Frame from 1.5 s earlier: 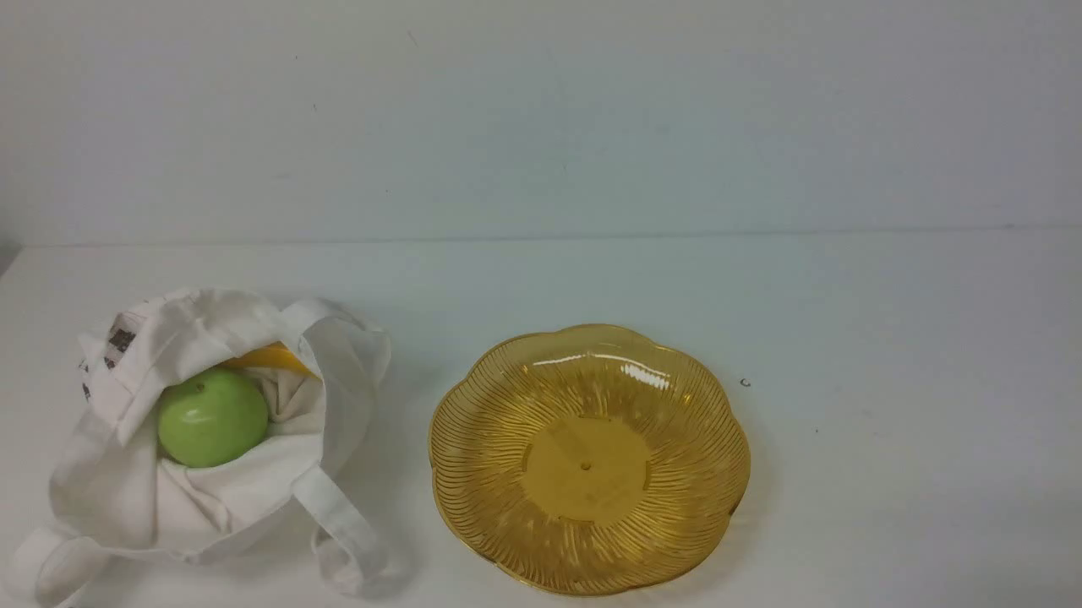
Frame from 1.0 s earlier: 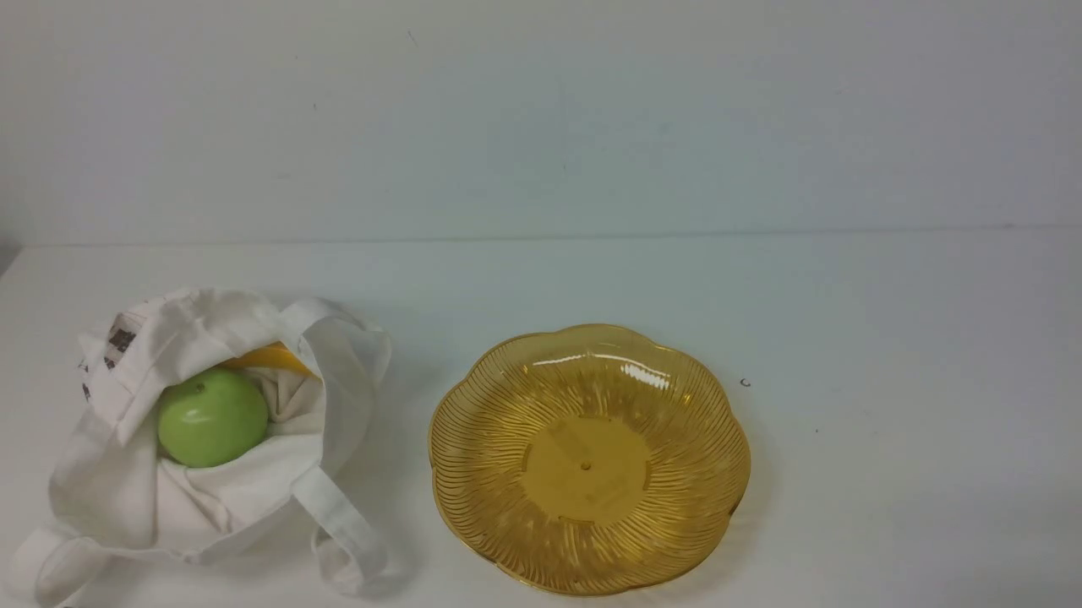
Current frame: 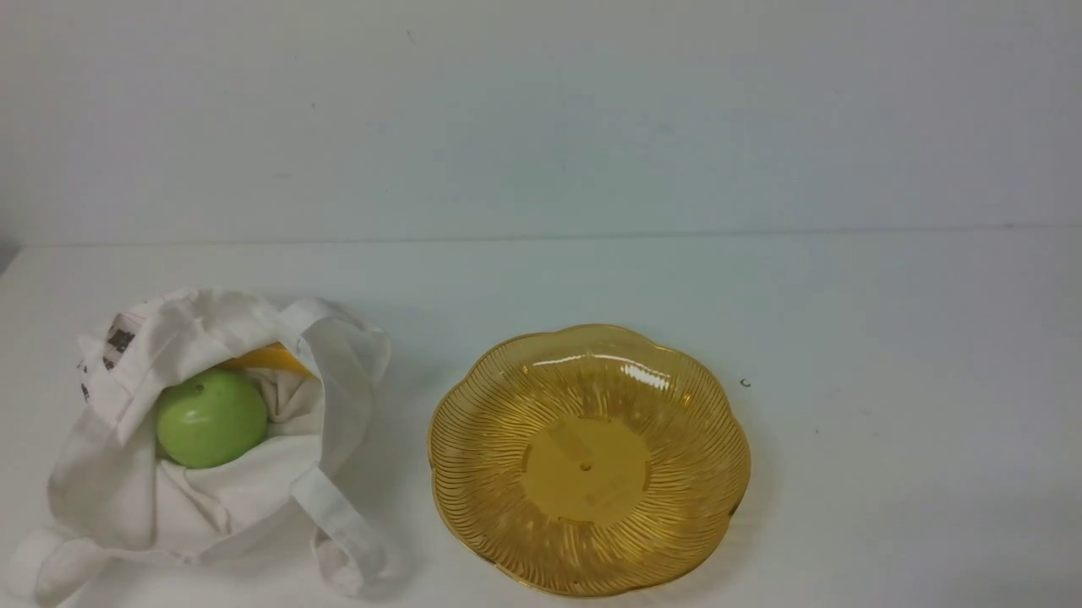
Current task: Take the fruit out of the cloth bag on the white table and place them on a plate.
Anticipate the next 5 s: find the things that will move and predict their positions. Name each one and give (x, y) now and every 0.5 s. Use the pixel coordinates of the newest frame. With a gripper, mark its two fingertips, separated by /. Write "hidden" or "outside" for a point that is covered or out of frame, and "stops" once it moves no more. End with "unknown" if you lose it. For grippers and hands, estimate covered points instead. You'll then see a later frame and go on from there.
green apple: (213, 417) (214, 418) (215, 419) (205, 419) (196, 420) (202, 418) (209, 410) (210, 405) (209, 402) (204, 404) (194, 404)
white cloth bag: (213, 432) (213, 432) (213, 432) (202, 436) (186, 442) (189, 439) (194, 427) (198, 422) (196, 421) (186, 420) (177, 424)
robot's left gripper: outside (178, 462)/(178, 462) (200, 420)/(220, 421) (191, 399)/(275, 404) (143, 402)/(230, 408) (179, 437)/(204, 439) (193, 415)/(197, 416) (176, 385)/(257, 393) (174, 384)/(260, 401) (142, 378)/(230, 397) (156, 395)/(241, 413)

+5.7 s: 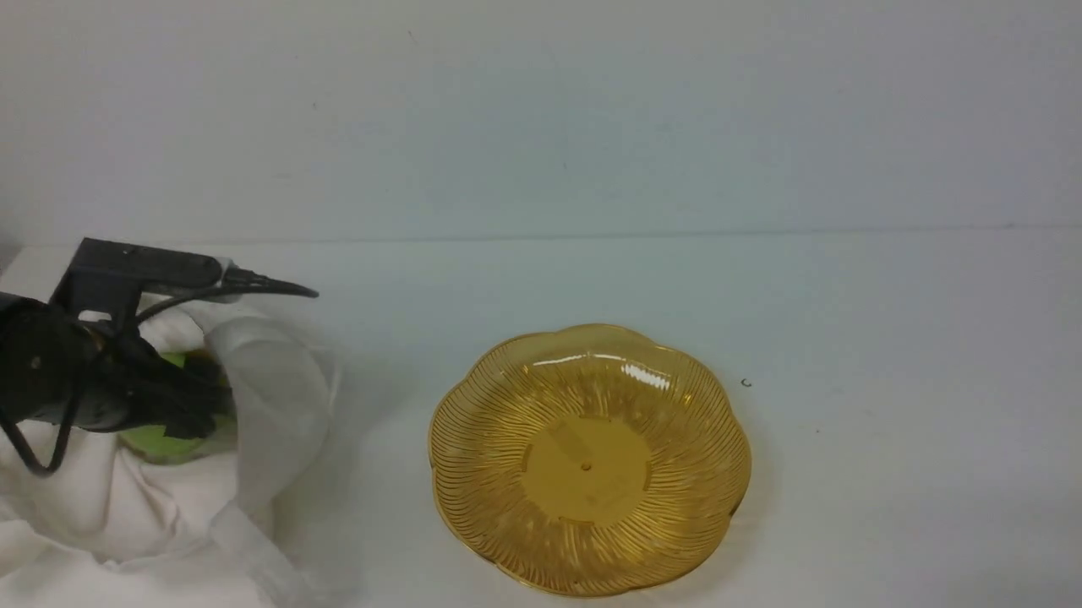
green apple: (176, 409) (173, 427) (330, 425) (526, 430) (556, 441) stops
robot's left gripper: (126, 395)/(208, 407) (60, 446)/(160, 441) (271, 402)/(359, 404) (488, 413)/(564, 430) (503, 396)/(584, 423) (458, 246)/(495, 260) outside outside outside (26, 577)/(26, 577) outside

